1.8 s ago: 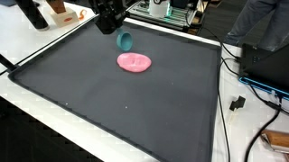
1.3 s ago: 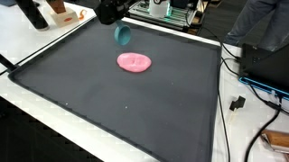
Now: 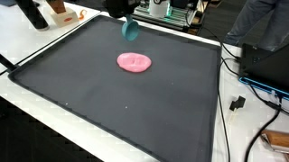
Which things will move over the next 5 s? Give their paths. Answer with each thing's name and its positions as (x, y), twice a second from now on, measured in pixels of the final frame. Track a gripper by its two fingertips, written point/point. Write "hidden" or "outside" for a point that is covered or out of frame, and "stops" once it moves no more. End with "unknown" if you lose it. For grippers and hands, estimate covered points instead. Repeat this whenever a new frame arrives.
teal measuring spoon: (130, 27) (129, 27) (120, 24) (118, 28) (124, 33) (124, 40) (123, 47) (122, 52) (121, 54) stops
gripper: (119, 9)/(129, 13) (119, 9)/(129, 14) (106, 8)/(116, 8) (101, 15)/(111, 9) (110, 26)/(118, 19) (110, 35)/(116, 29) (109, 43)/(115, 38) (108, 49)/(113, 45) (108, 51)/(113, 47) stops

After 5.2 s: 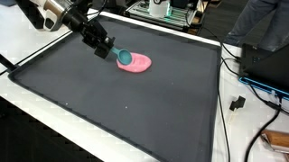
teal measuring spoon: (121, 55) (121, 55) (121, 55) (121, 55) (121, 54) (120, 49) (116, 40) (113, 44) (113, 44) stops
gripper: (108, 52)/(113, 48) (108, 52)/(114, 46) (108, 53)/(113, 47) (108, 52)/(112, 47) (108, 52)/(113, 46) (106, 45)/(112, 40) (101, 33)/(110, 28) (99, 33)/(110, 32) (101, 34)/(113, 35) (105, 34)/(116, 35) (105, 34)/(116, 35)

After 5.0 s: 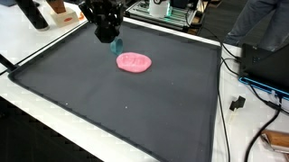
teal measuring spoon: (115, 44) (118, 43) (122, 41) (122, 38) (120, 39) (117, 39) (118, 42) (117, 43) (116, 42) (115, 42) (118, 41)
gripper: (105, 34)/(116, 35) (109, 34)/(121, 36) (117, 30)/(130, 36) (122, 27)/(133, 35) (121, 28)/(130, 39) (121, 31)/(129, 43) (122, 36)/(129, 46) (120, 38)/(126, 48) (116, 38)/(124, 48) (115, 35)/(124, 46) (117, 33)/(127, 42)

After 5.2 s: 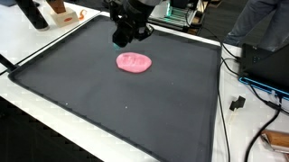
teal measuring spoon: (119, 40) (123, 39) (126, 40) (129, 42) (134, 44) (138, 45) (141, 47) (143, 50) (144, 52) (143, 53) (141, 53)
gripper: (118, 32)/(129, 40) (118, 29)/(131, 35) (119, 30)/(132, 32) (118, 33)/(130, 31) (121, 36)/(132, 31) (126, 38)/(136, 31) (130, 41)/(139, 32) (130, 44)/(139, 36) (131, 47)/(139, 40) (131, 49)/(139, 41) (129, 50)/(137, 44)

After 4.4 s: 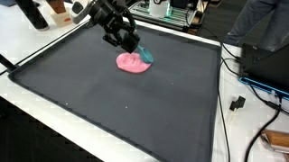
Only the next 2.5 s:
teal measuring spoon: (144, 53) (141, 53) (138, 54) (136, 52) (136, 43) (135, 34)
gripper: (131, 49)/(139, 41) (130, 50)/(138, 43) (126, 52)/(135, 46) (125, 47)/(135, 42) (123, 35)/(135, 32) (124, 21)/(137, 20)

